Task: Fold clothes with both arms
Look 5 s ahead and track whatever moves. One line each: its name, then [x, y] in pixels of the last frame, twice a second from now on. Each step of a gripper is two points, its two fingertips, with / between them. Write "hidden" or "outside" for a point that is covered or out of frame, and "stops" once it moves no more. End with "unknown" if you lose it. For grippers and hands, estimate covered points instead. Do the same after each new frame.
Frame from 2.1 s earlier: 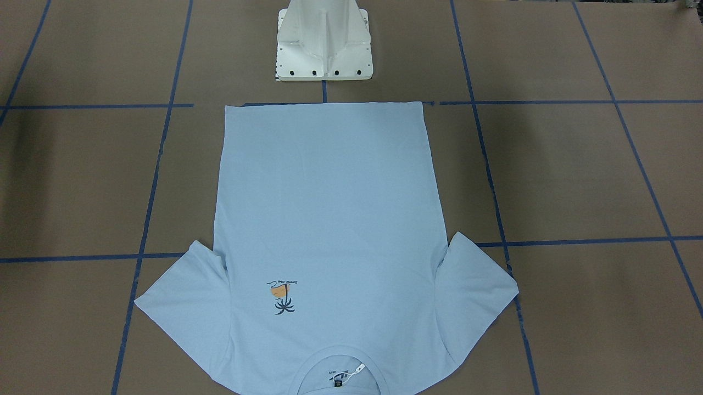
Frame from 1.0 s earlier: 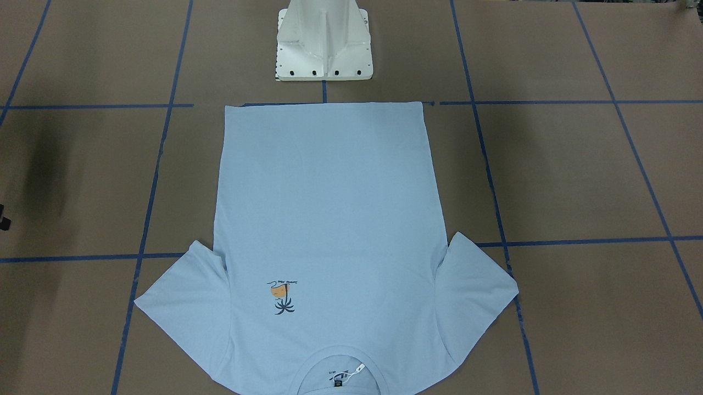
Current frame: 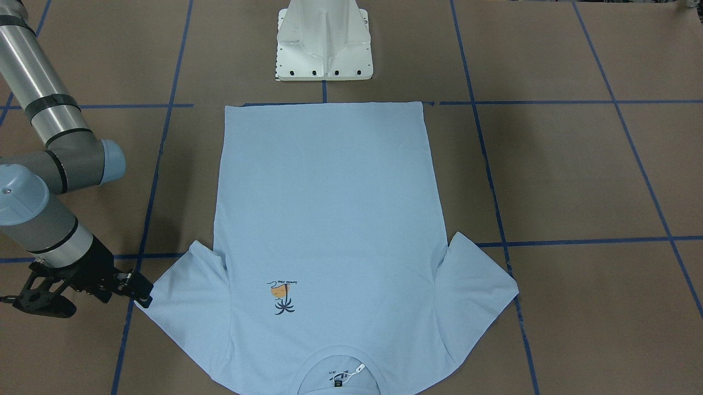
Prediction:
robot's left gripper: outside outside outside outside outside/[702, 146] outside/[688, 150] [636, 200]/[600, 186] [575, 243]/[540, 235] [548, 283]/[516, 279] [532, 291]/[502, 288] [520, 292]/[495, 290]
robot's right gripper: [150, 307]/[113, 303] [155, 309]/[123, 303] [145, 308]/[139, 307] [181, 308]/[180, 308] [255, 300]/[255, 300] [287, 301]/[282, 300] [317, 288]/[286, 281] [309, 256]/[271, 253] [299, 244]/[262, 242] [295, 243]/[258, 242] [286, 248]/[250, 245]

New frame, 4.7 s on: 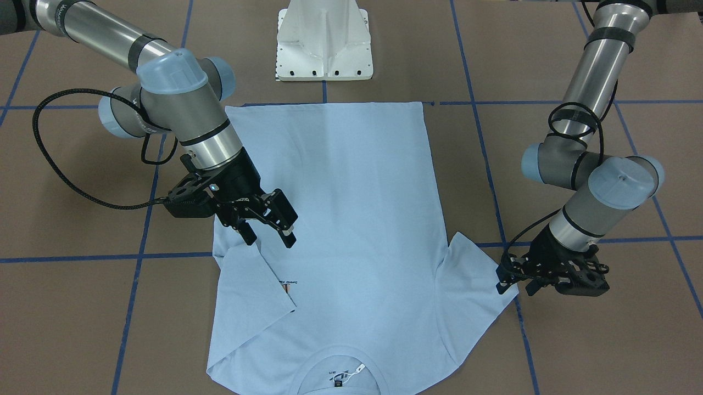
robot's left gripper: [528, 293]/[499, 290] [518, 291]/[496, 290] [504, 293]/[500, 293] [447, 290]/[446, 290] [408, 288]/[407, 288] [397, 280]/[379, 279] [400, 234]/[375, 229] [402, 227]/[377, 221] stops
robot's right gripper: [291, 245]/[255, 243] [286, 248]/[250, 245] [287, 247]/[250, 245] [284, 250]/[248, 247] [281, 252]/[245, 249] [272, 238]/[237, 236] [272, 159]/[241, 157] [253, 121]/[225, 113] [243, 111]/[218, 102] [239, 113]/[218, 105] [233, 114]/[224, 111]

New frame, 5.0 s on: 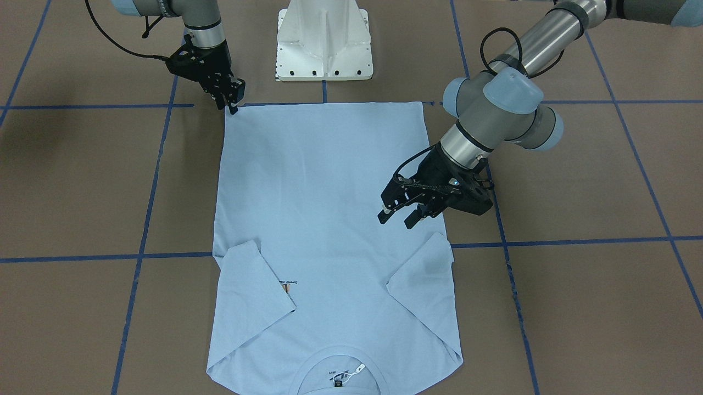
robot's left gripper: [405, 227]/[381, 222] [405, 225]/[380, 220] [405, 160]/[381, 156] [424, 115]/[402, 115] [427, 108]/[407, 111] [425, 106]/[408, 109] [421, 107]/[412, 109] [422, 108]/[414, 110] [418, 108]/[417, 108] [409, 95]/[409, 95] [408, 69]/[407, 69]
robot's right gripper: [234, 115]/[222, 110] [231, 112]/[231, 112] [233, 111]/[232, 111] [235, 110]/[234, 110] [235, 111]/[234, 111] [235, 111]/[235, 111] [236, 111]/[235, 111] [237, 111]/[236, 111] [237, 111]/[236, 110] [234, 103]/[234, 103] [223, 88]/[223, 88]

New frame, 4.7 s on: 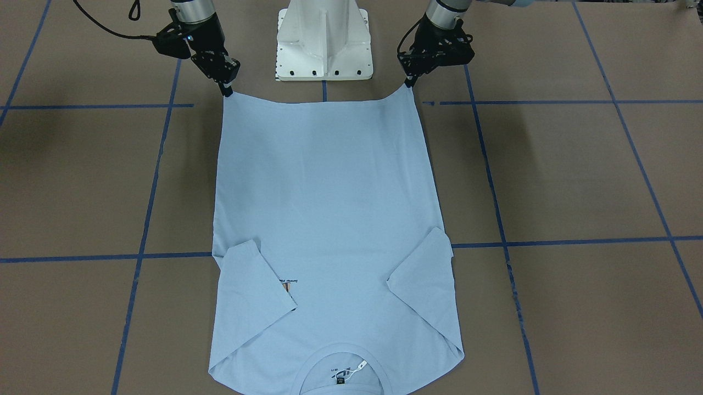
light blue t-shirt: [331, 253] [332, 260] [333, 267] [334, 274] [336, 284] [338, 291] stops
robot's left gripper: [407, 88]/[407, 88] [407, 62]/[407, 62] [415, 94]/[415, 94] [435, 161]/[434, 161] [459, 243]/[458, 243] [473, 289]/[473, 289] [474, 307]/[473, 307] [476, 311]/[475, 311] [477, 311]/[471, 313] [475, 311]/[465, 314] [460, 302]/[446, 305]
robot's right gripper: [229, 97]/[228, 97] [222, 86]/[222, 86] [225, 123]/[225, 123] [208, 206]/[208, 206] [199, 275]/[198, 275] [211, 310]/[210, 309] [211, 324]/[210, 323] [208, 333]/[208, 332] [206, 343]/[206, 342] [220, 345]/[208, 339] [228, 275]/[201, 262]

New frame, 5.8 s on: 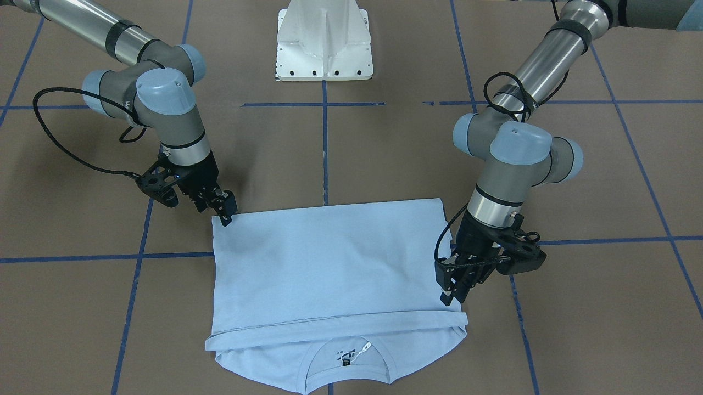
light blue t-shirt: [338, 293] [338, 293] [338, 293] [335, 291] [320, 268] [289, 209] [259, 154] stops
robot's left gripper: [458, 301]/[445, 304] [459, 300]/[446, 303] [460, 300]/[447, 303] [460, 300]/[447, 303] [449, 284]/[435, 286] [421, 236]/[404, 236] [397, 185]/[375, 188] [384, 145]/[364, 152] [381, 145]/[364, 151] [378, 148]/[365, 152] [376, 151]/[365, 155]
robot's right gripper: [227, 224]/[204, 212] [227, 227]/[205, 214] [226, 227]/[210, 218] [220, 225]/[219, 225] [212, 170]/[212, 169] [218, 51]/[217, 51] [233, 36]/[213, 24] [248, 87]/[217, 71] [251, 114]/[220, 100] [249, 118]/[218, 104] [247, 121]/[216, 106]

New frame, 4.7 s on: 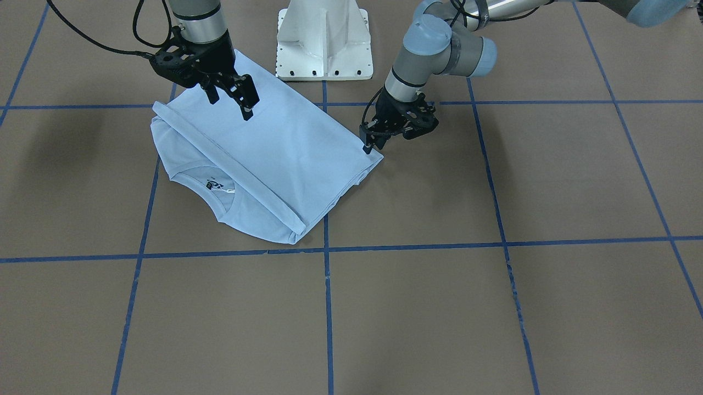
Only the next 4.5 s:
robot's left gripper: [377, 149]/[365, 153] [376, 151]/[366, 155] [373, 156]/[373, 156] [382, 165]/[382, 165] [380, 160]/[370, 163] [381, 159]/[369, 163] [385, 159]/[371, 164] [385, 158]/[372, 162] [381, 158]/[373, 160] [374, 158]/[374, 158]

